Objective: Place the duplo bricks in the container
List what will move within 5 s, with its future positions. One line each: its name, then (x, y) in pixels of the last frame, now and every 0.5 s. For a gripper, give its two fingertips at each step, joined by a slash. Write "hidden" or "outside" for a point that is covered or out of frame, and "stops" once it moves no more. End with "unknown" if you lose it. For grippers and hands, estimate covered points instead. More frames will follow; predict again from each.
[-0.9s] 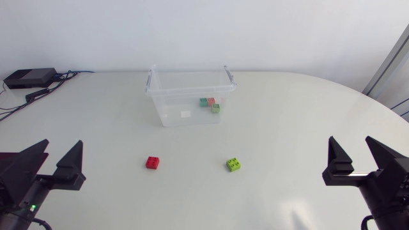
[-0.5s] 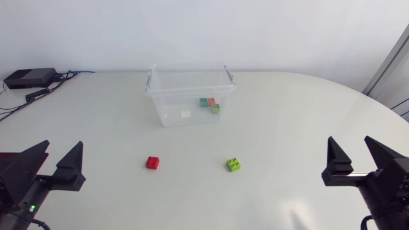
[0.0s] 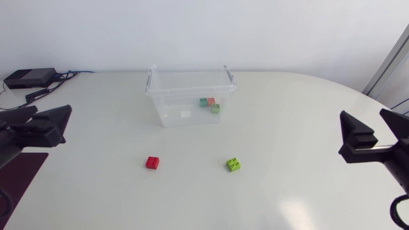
red duplo brick: (153, 163) (153, 163) (153, 163) (153, 163) (155, 142) (159, 106) (167, 75) (169, 90) (171, 106) stops
lime green duplo brick: (233, 165) (233, 165) (233, 165) (233, 165) (234, 164) (234, 163) hidden hidden hidden (196, 114) (195, 114)
robot's left gripper: (41, 111)/(77, 112) (103, 140)/(131, 142) (134, 151)/(159, 157) (144, 158)/(159, 161) (149, 165)/(157, 166) (151, 118)/(161, 119) (163, 77)/(172, 77) (155, 82)/(176, 82) (124, 30)/(156, 28) (105, 79)/(139, 82) (60, 90)/(97, 94)
robot's right gripper: (335, 116)/(376, 114) (310, 115)/(346, 112) (293, 122)/(325, 120) (257, 140)/(282, 135) (229, 164)/(252, 154) (227, 171)/(239, 164) (233, 156)/(240, 151) (224, 97)/(234, 93) (210, 64)/(218, 61) (194, 80)/(214, 72) (248, 50)/(280, 39)

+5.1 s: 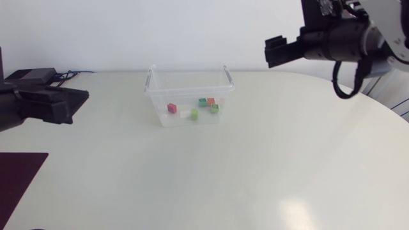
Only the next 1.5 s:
robot's left gripper: (55, 94)/(93, 99) (36, 113)/(75, 116) (32, 123)/(72, 125) (45, 137)/(83, 139)
robot's right gripper: (262, 55)/(296, 45) (309, 91)/(348, 82) (329, 112)/(372, 106) (324, 134)/(363, 131)

